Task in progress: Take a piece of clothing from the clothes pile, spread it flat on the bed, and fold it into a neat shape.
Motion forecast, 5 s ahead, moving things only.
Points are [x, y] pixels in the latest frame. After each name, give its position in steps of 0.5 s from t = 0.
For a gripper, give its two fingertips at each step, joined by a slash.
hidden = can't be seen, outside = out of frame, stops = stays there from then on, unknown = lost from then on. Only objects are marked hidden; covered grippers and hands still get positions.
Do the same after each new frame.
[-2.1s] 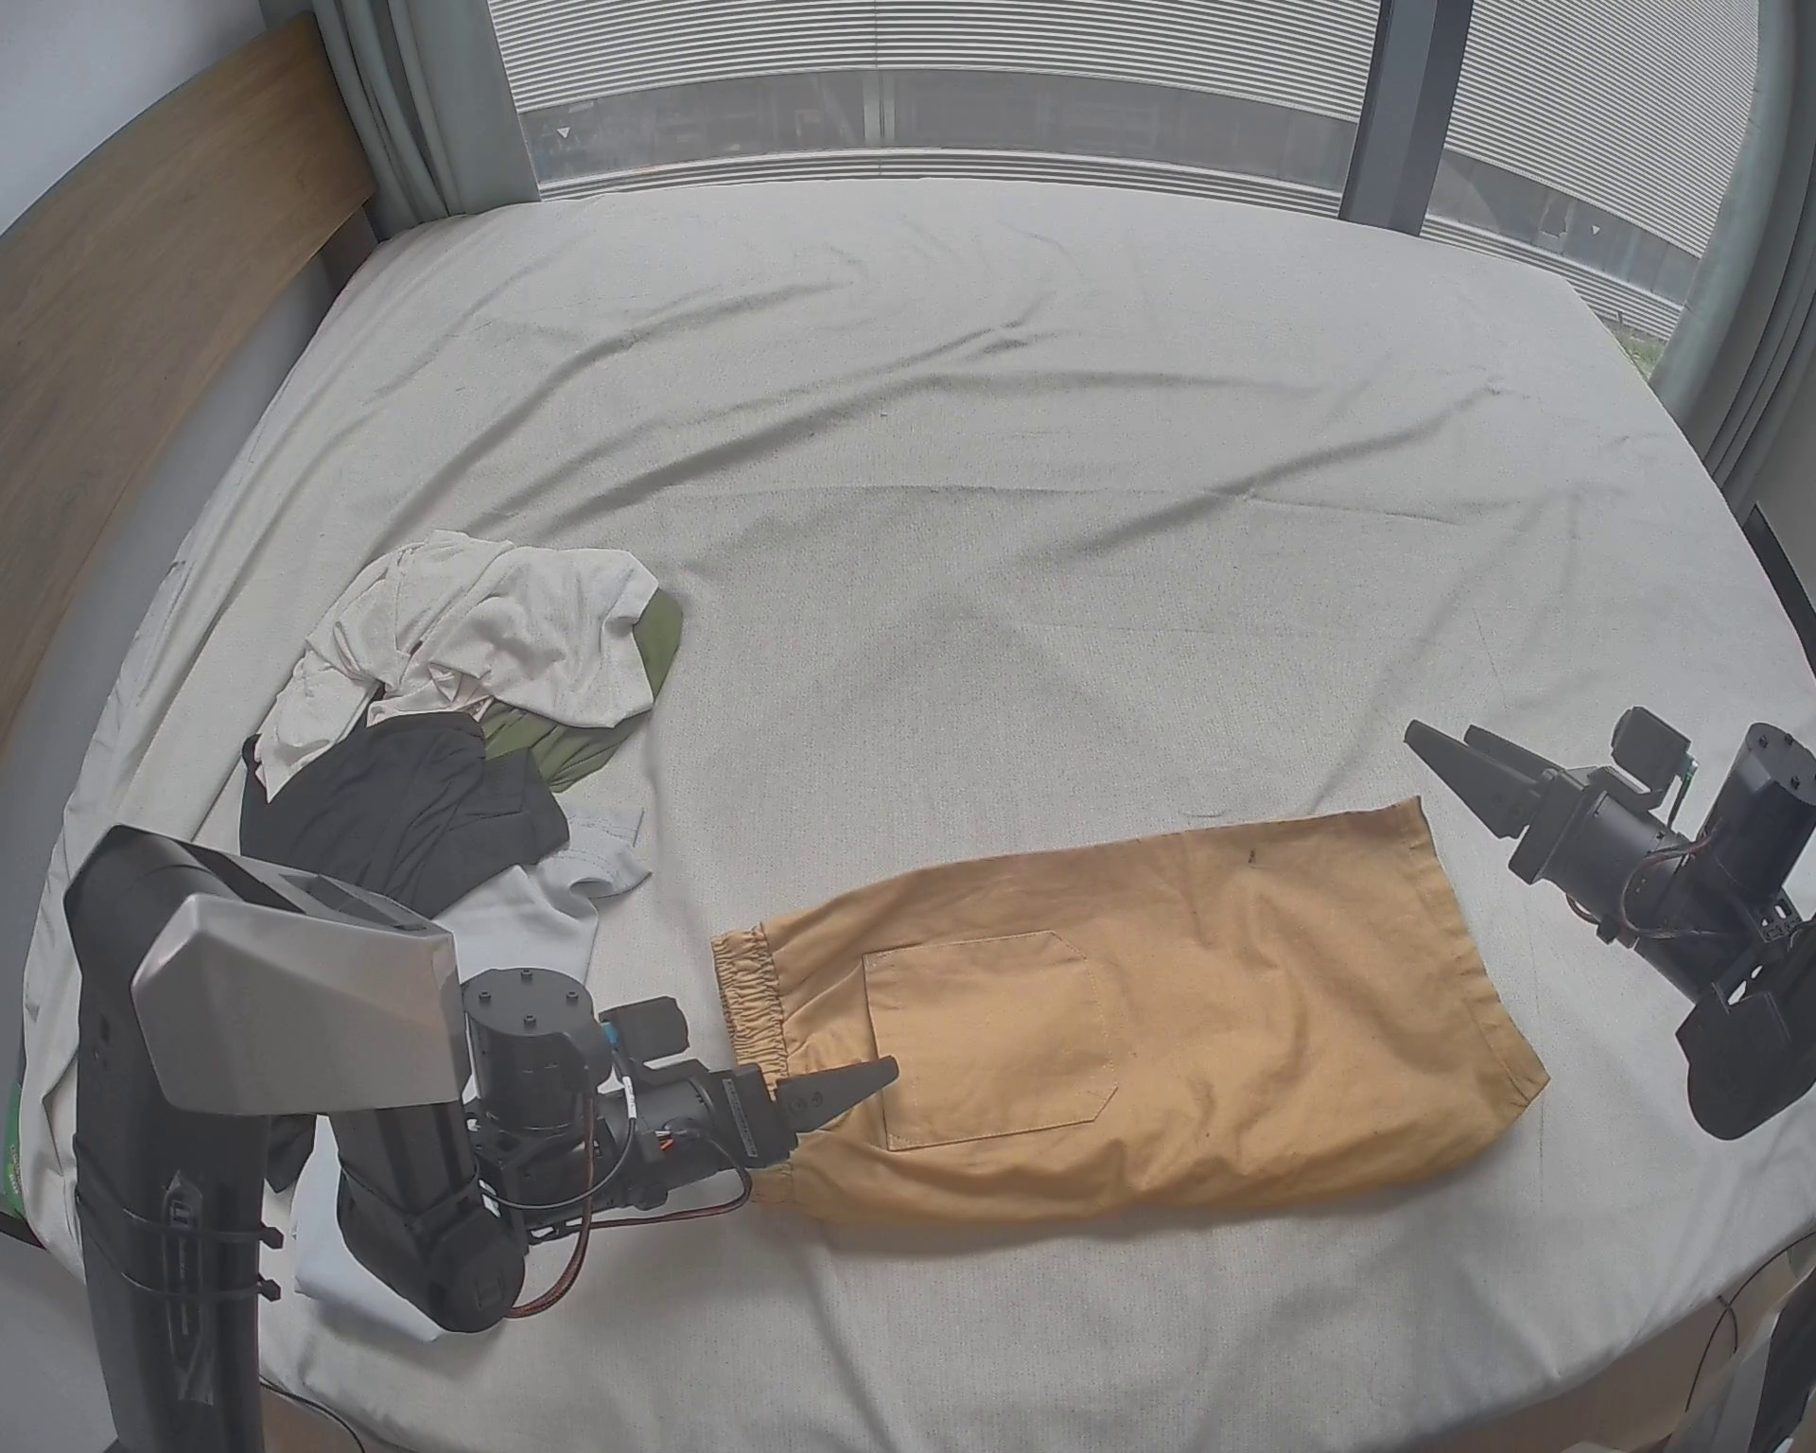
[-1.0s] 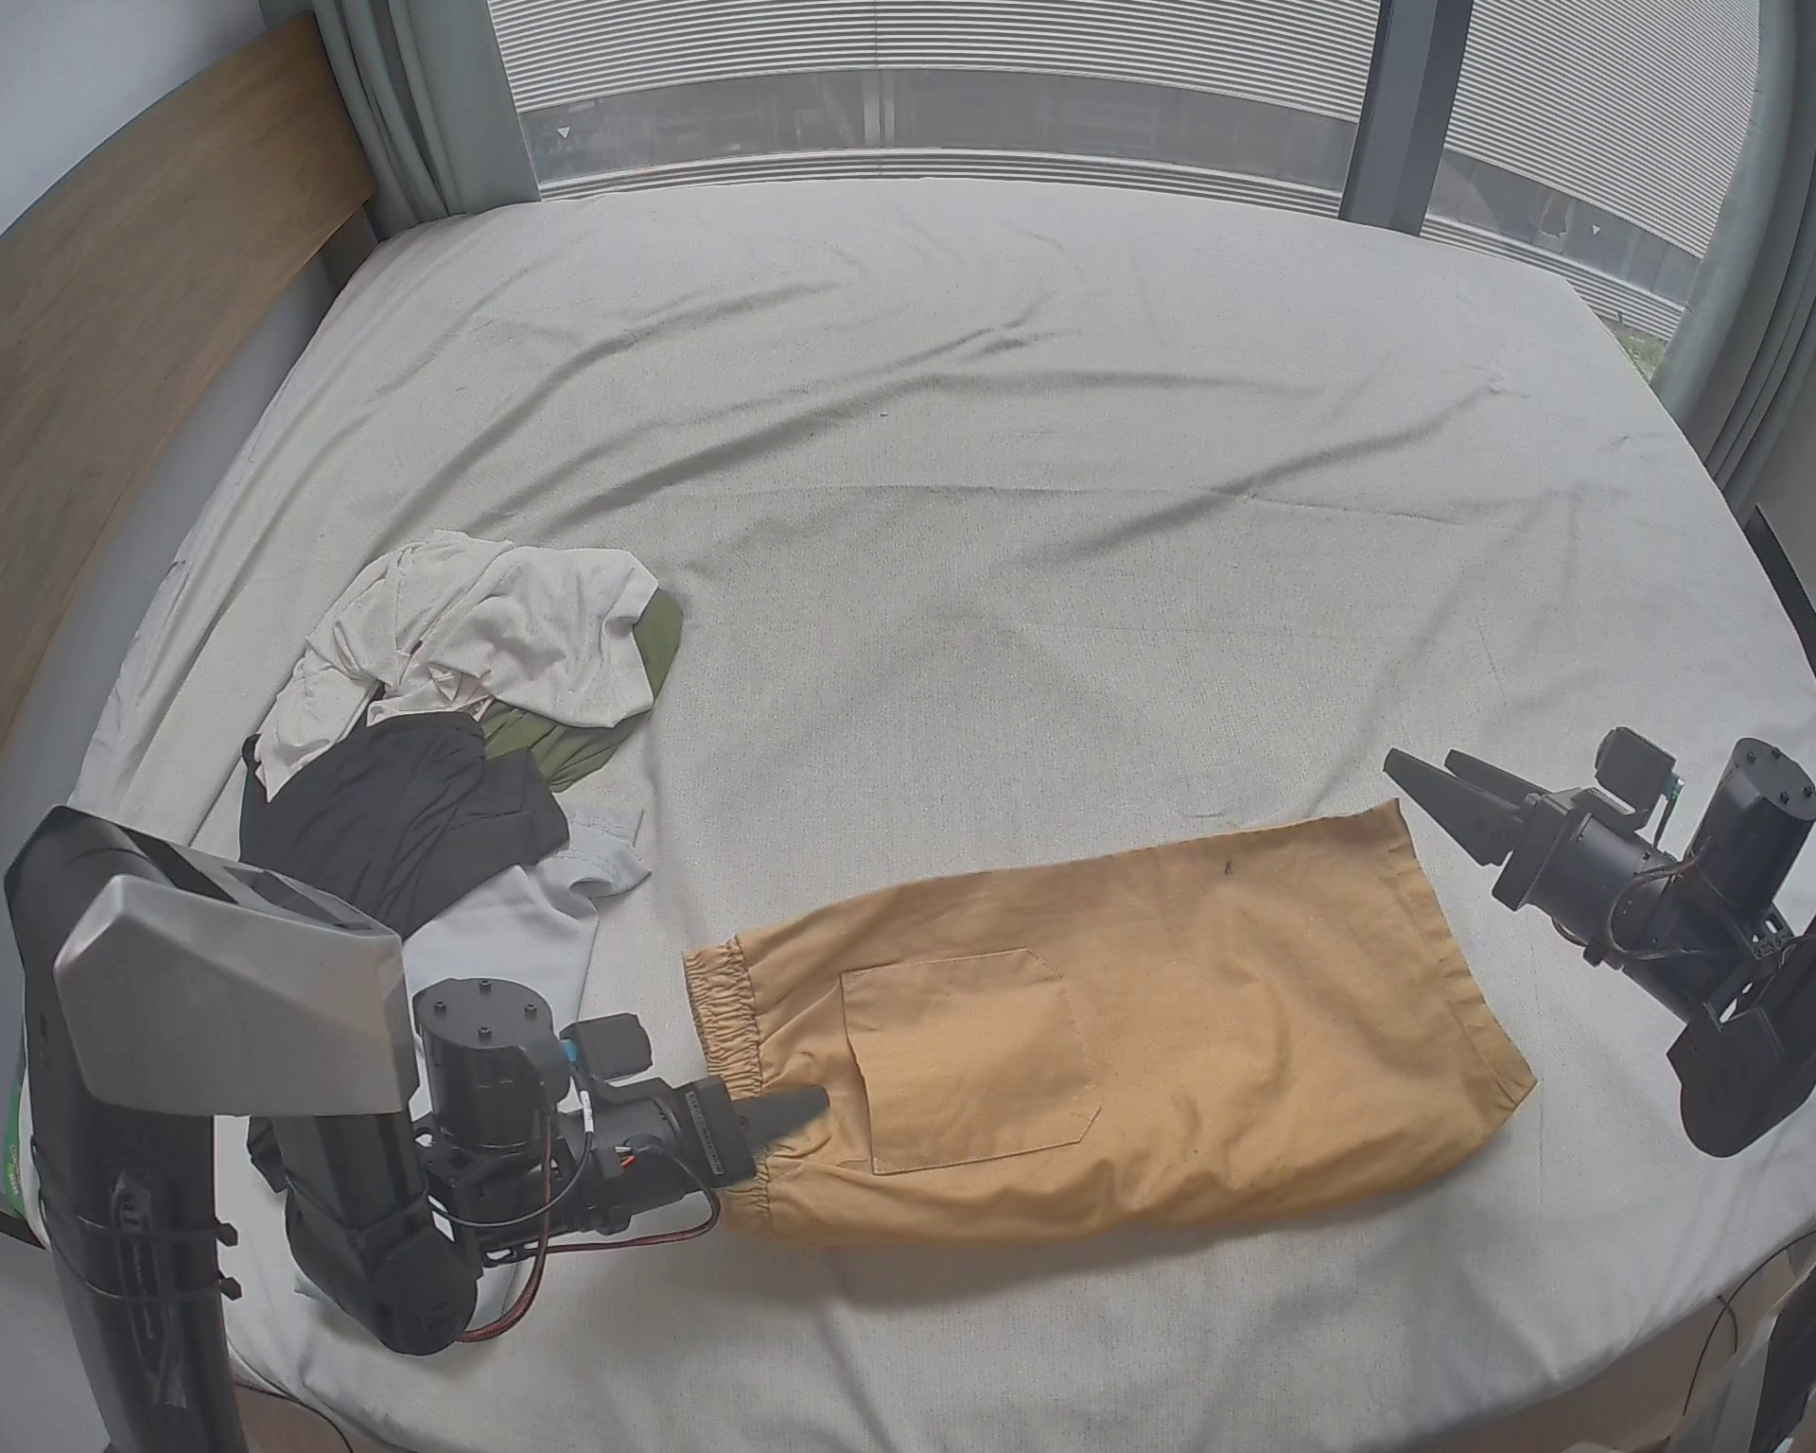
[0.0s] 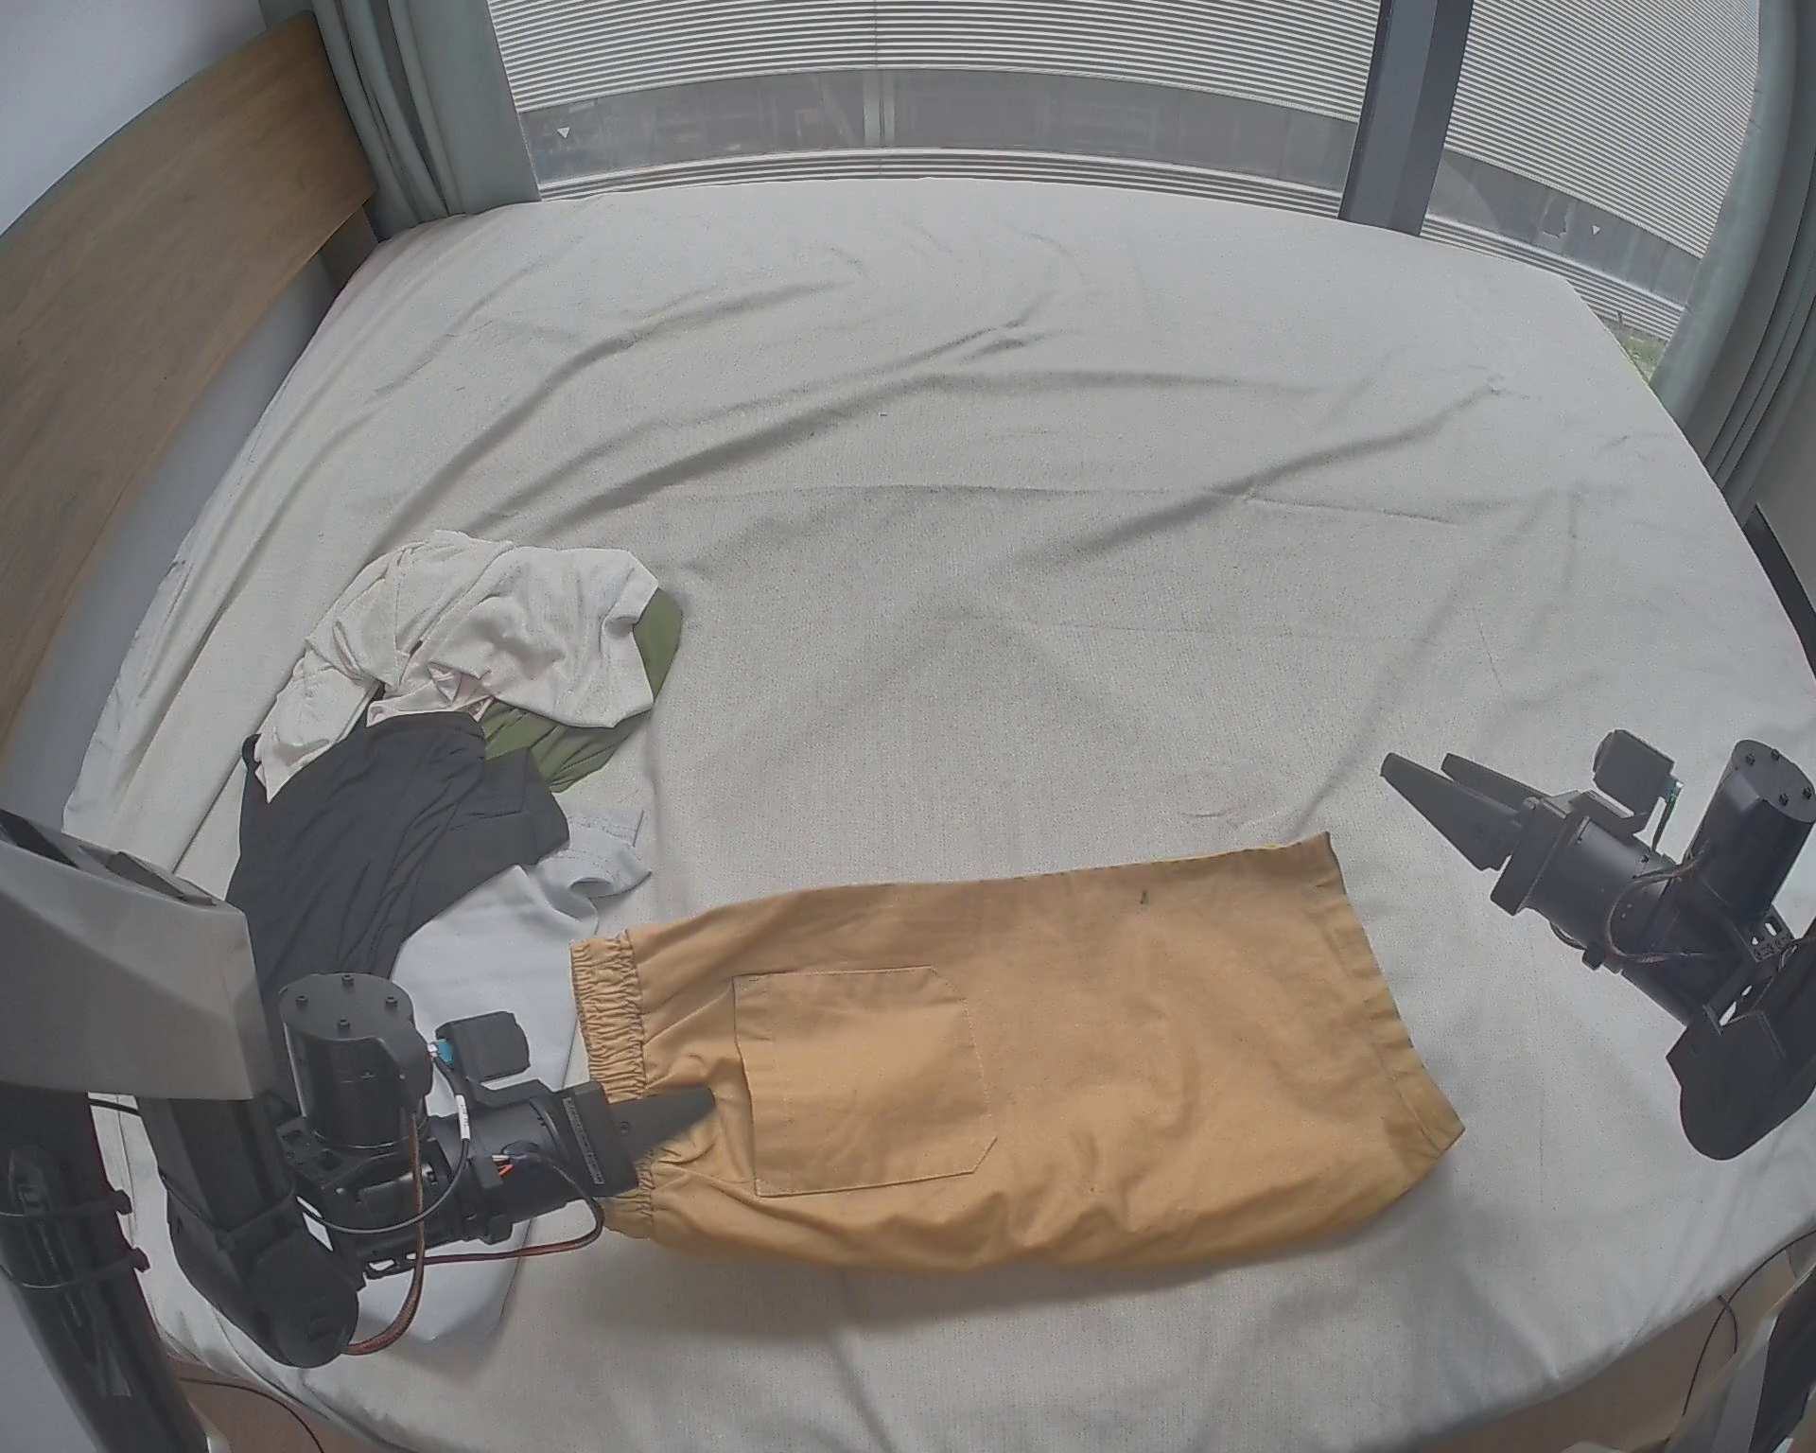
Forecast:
tan shorts: [1013, 1059] [965, 1064] [952, 1067] [1001, 1064] [1057, 1058] [1097, 1055] [1119, 1051] [1141, 1047] [1146, 1059] [1149, 1070] [1156, 1073]
robot's left gripper: [688, 1097]/[699, 1094] [606, 1094]/[617, 1092] [634, 1055]/[644, 1054] [744, 1029]/[755, 1028] [873, 994]/[885, 993] [972, 994]/[985, 994] [1093, 994]/[1106, 995] [1194, 1002]/[1208, 1002] [1217, 1026]/[1231, 1026] [1181, 1023]/[1284, 1022] [1147, 996]/[1266, 990]
robot's right gripper: [1393, 756]/[1452, 755] [1400, 745]/[1458, 745] [1401, 742]/[1459, 742] [1403, 740]/[1461, 741] [1406, 732]/[1464, 734] [1410, 725]/[1467, 727] [1412, 721]/[1469, 724] [1419, 713]/[1475, 718] stops

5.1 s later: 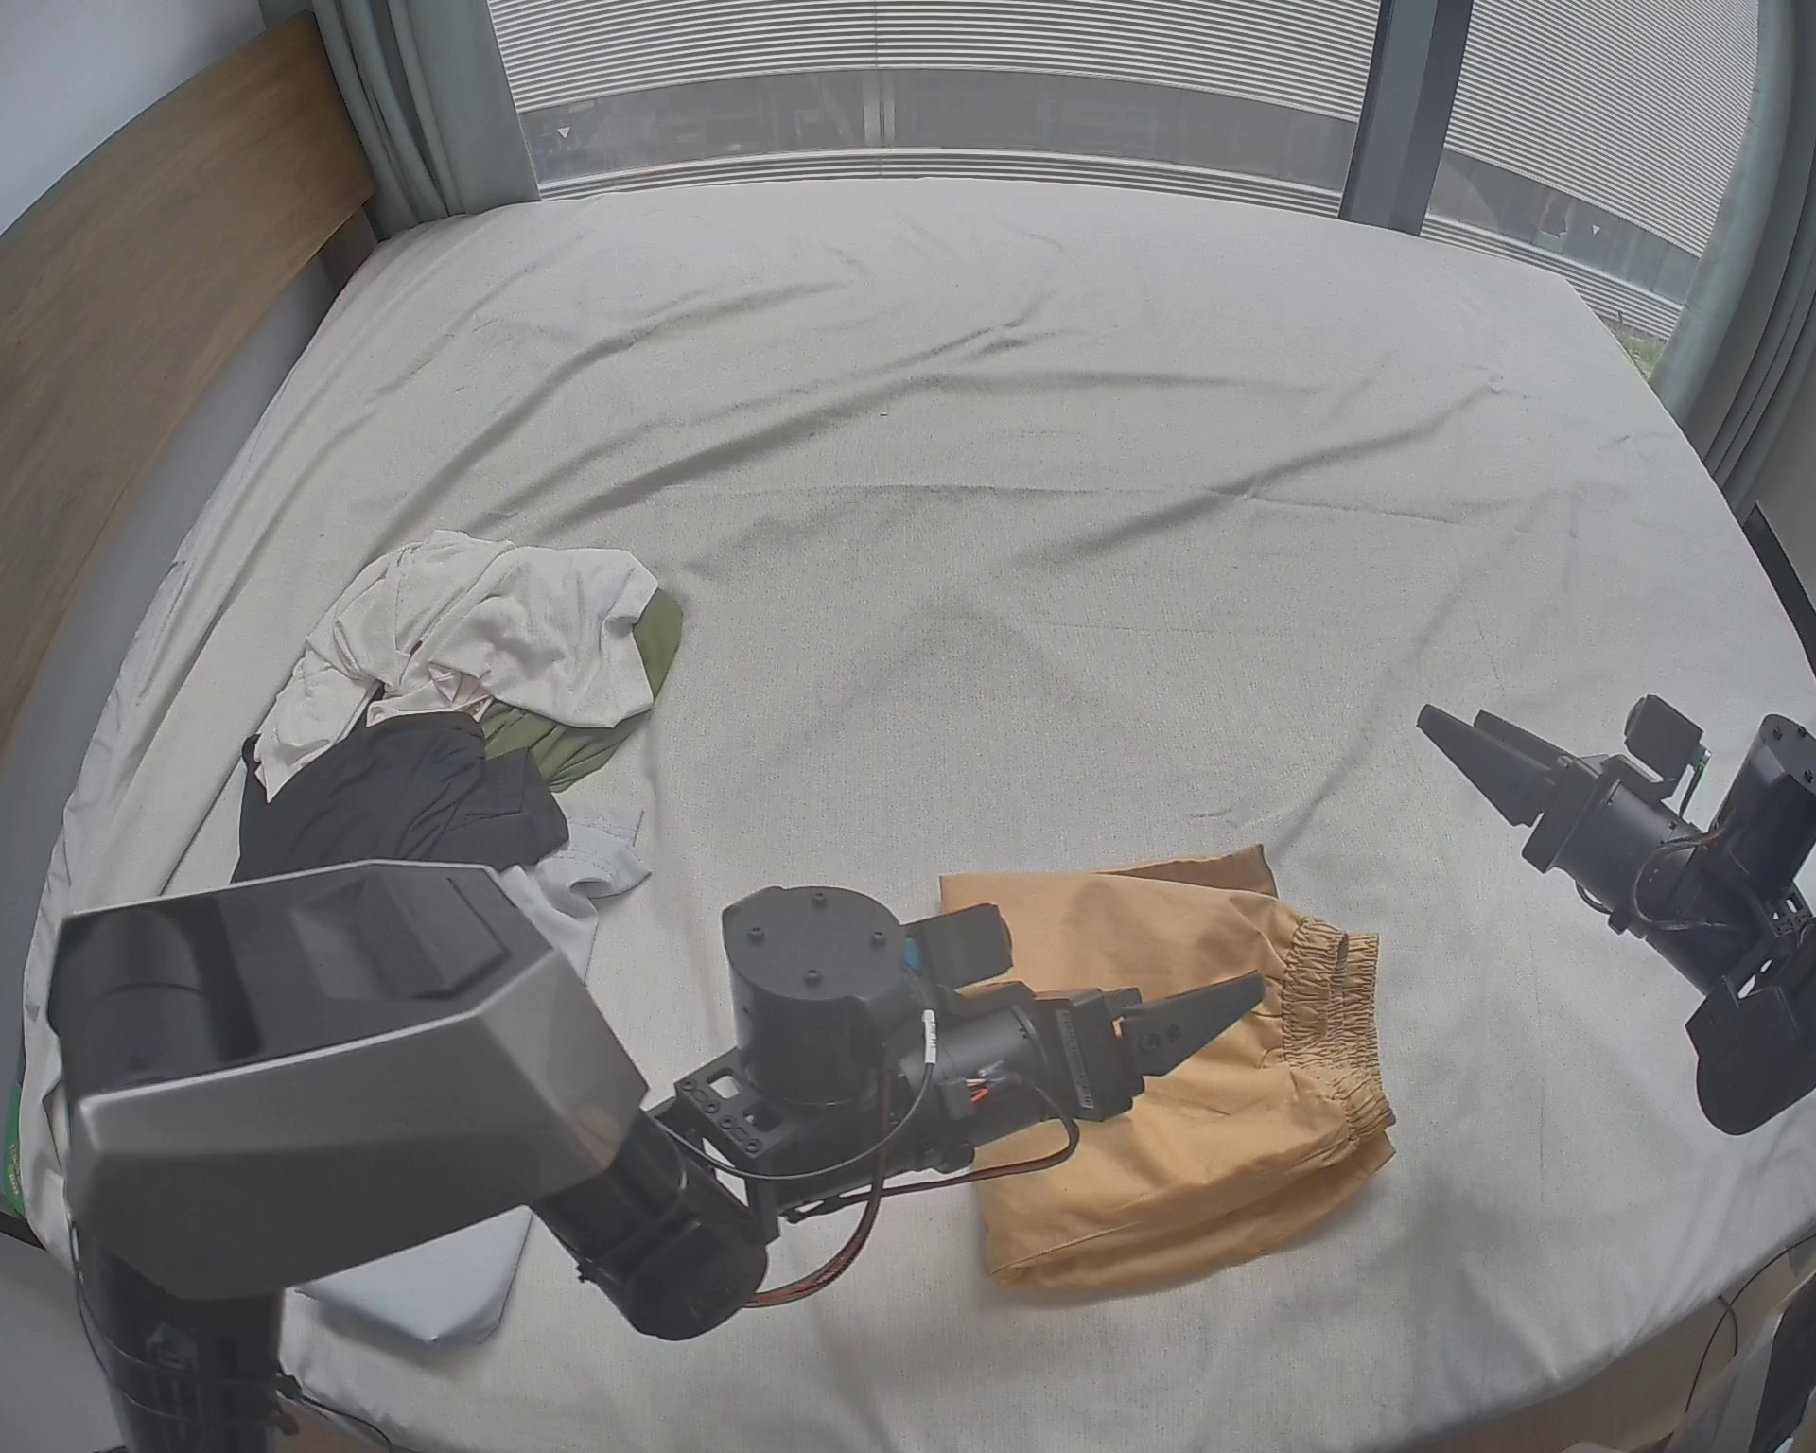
robot's left gripper: [1125, 986]/[1246, 978] [833, 982]/[945, 970] [674, 956]/[762, 955] [674, 984]/[762, 981] [678, 996]/[768, 994] [684, 1004]/[774, 1002] [688, 1011]/[779, 1009] stops
robot's right gripper: [1429, 713]/[1483, 717] [1387, 871]/[1449, 878] [1361, 1009]/[1432, 996] [1261, 1128]/[1334, 1093] [1255, 1182]/[1334, 1150] [1332, 1068]/[1407, 1049] [1336, 1124]/[1413, 1110] [1285, 1135]/[1360, 1122] [1227, 1128]/[1298, 1124] [1249, 1132]/[1272, 1131] [1247, 1110]/[1262, 1108]

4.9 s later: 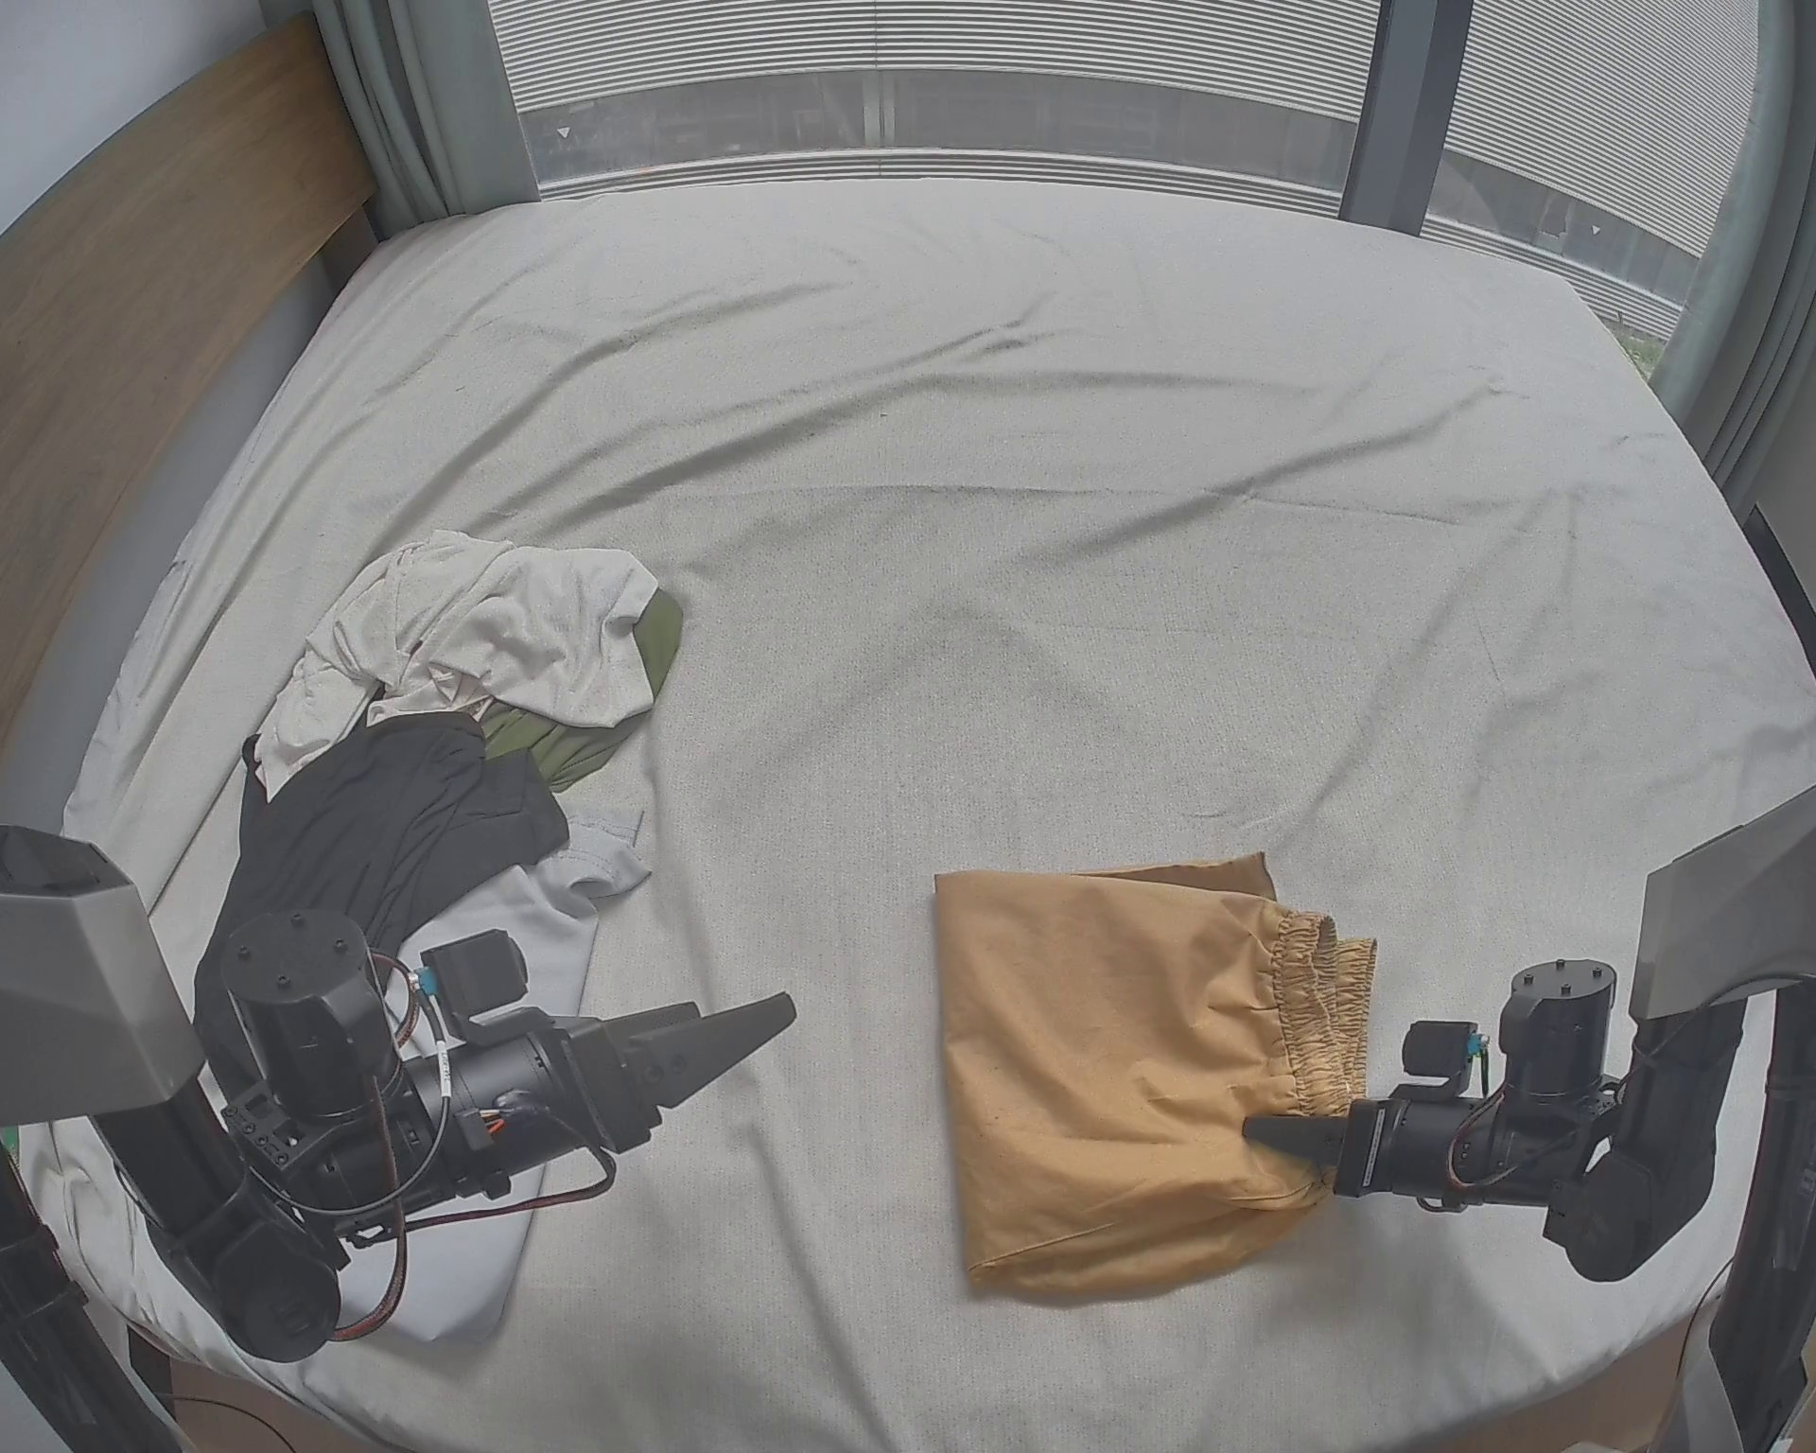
tan shorts: [1146, 1076] [1144, 1070] [1149, 1016] [1152, 901] [1154, 786] [1179, 639] [1152, 582] [1140, 628] [1151, 694] [1158, 712] [1160, 717]
robot's right gripper: [1248, 1116]/[1264, 1114] [1247, 1080]/[1261, 1076] [1239, 968]/[1250, 961] [1214, 805]/[1226, 803] [1238, 661]/[1249, 665] [1248, 525]/[1260, 533] [1210, 433]/[1223, 442] [1199, 571]/[1212, 578] [1246, 700]/[1260, 705] [1252, 761]/[1271, 767] [1312, 779]/[1378, 801]

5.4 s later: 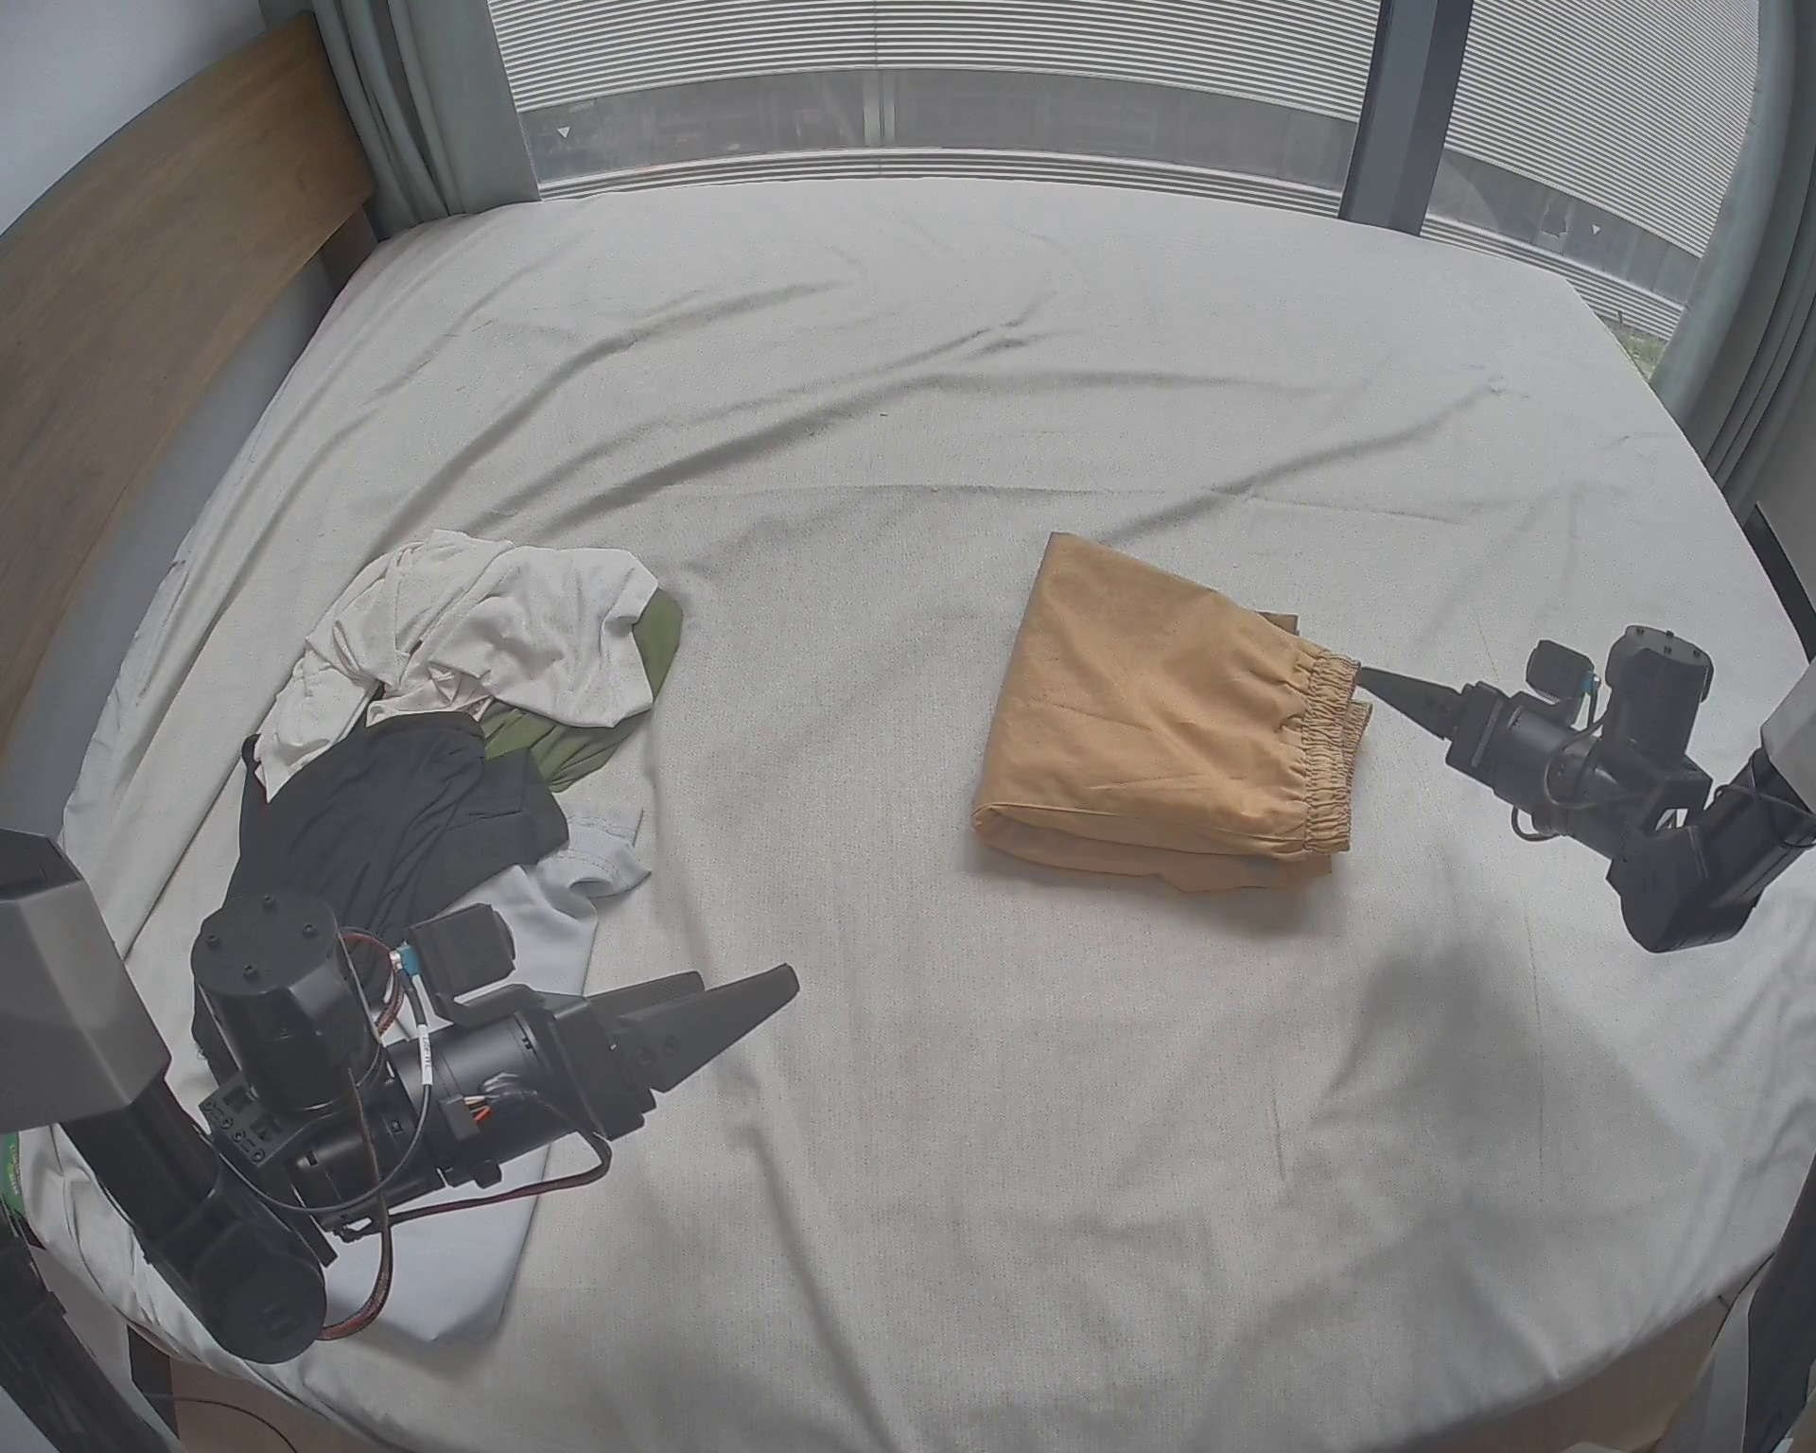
robot's left gripper: [695, 976]/[786, 979] [693, 973]/[783, 975] [688, 958]/[778, 959] [607, 885]/[678, 899] [426, 1044]/[474, 1116] [209, 1197]/[269, 1316] [118, 1213]/[237, 1312] [82, 1215]/[210, 1289] stops
robot's right gripper: [1358, 658]/[1414, 694] [1246, 670]/[1304, 707] [1253, 695]/[1311, 730] [1388, 623]/[1439, 657] [1692, 824]/[1677, 792] [1771, 1230]/[1788, 1086] [1713, 1197]/[1800, 1127] [1712, 1205]/[1811, 1139] [1736, 1188]/outside [1718, 1210]/[1813, 1128] [1725, 1199]/[1814, 1143]

